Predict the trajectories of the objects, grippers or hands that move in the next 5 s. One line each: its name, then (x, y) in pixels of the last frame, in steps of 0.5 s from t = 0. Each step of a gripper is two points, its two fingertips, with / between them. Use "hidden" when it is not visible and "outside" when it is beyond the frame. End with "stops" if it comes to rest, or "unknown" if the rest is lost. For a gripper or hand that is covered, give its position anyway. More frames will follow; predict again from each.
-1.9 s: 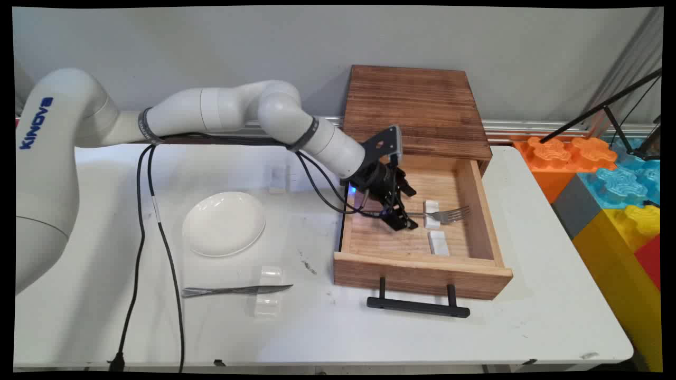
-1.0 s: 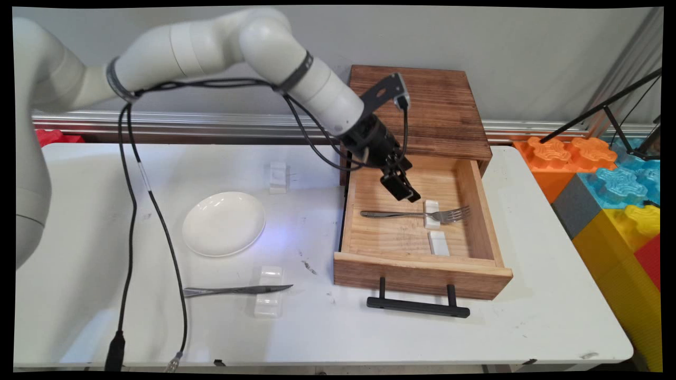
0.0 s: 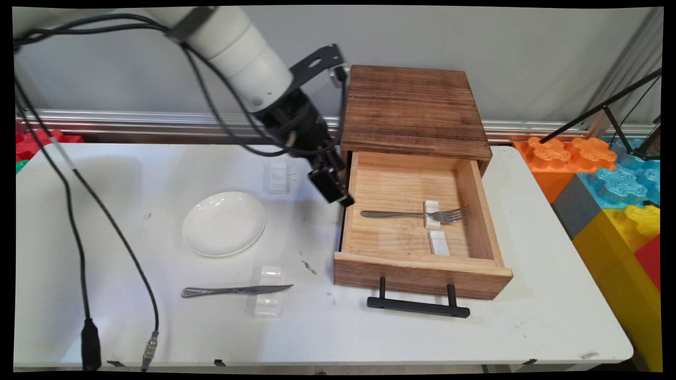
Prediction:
black robot gripper: (352, 203)/(344, 167) (316, 222)/(310, 183) (286, 243)/(281, 201) (268, 262)/(268, 219) (248, 285)/(253, 240) (236, 299)/(245, 253) (230, 307)/(241, 262) (227, 312)/(239, 267) (230, 308)/(240, 270) (237, 295)/(242, 280) (239, 287)/(241, 281)

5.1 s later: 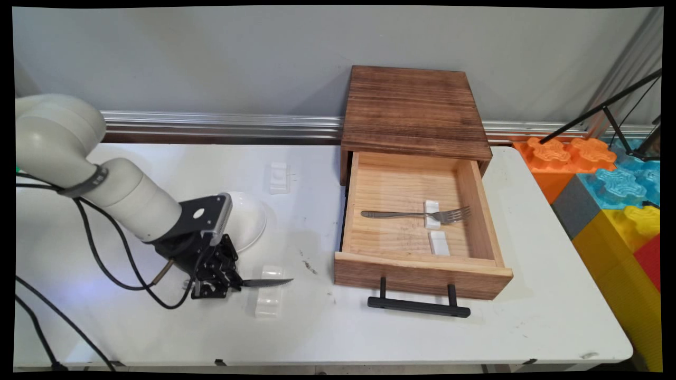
silver table knife: (238, 283) (231, 264) (228, 238) (241, 211) (271, 194) (309, 188) (353, 189) (388, 197) (416, 207) (425, 219) (425, 232)
black robot gripper: (239, 287)/(241, 281) (233, 269)/(235, 262) (230, 242)/(232, 236) (244, 216)/(243, 210) (273, 200)/(272, 193) (311, 194)/(310, 188) (354, 195)/(352, 189) (389, 203)/(387, 197) (416, 213)/(415, 207) (425, 225)/(424, 219) (425, 237)/(424, 231)

